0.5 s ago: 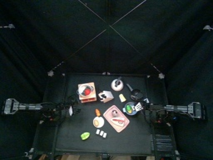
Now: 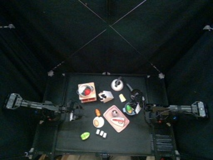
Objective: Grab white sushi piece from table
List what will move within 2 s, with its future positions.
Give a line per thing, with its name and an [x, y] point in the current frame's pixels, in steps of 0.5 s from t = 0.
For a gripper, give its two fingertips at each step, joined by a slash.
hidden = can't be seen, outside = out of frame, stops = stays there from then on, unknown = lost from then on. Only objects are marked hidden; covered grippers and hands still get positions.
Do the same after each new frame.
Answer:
robot's left gripper: [85, 109]/[84, 116] [92, 118]/[90, 126] [98, 127]/[96, 135] [99, 129]/[97, 137] [100, 129]/[98, 137]
robot's right gripper: [128, 105]/[130, 101] [125, 111]/[126, 106] [124, 113]/[125, 109] stops

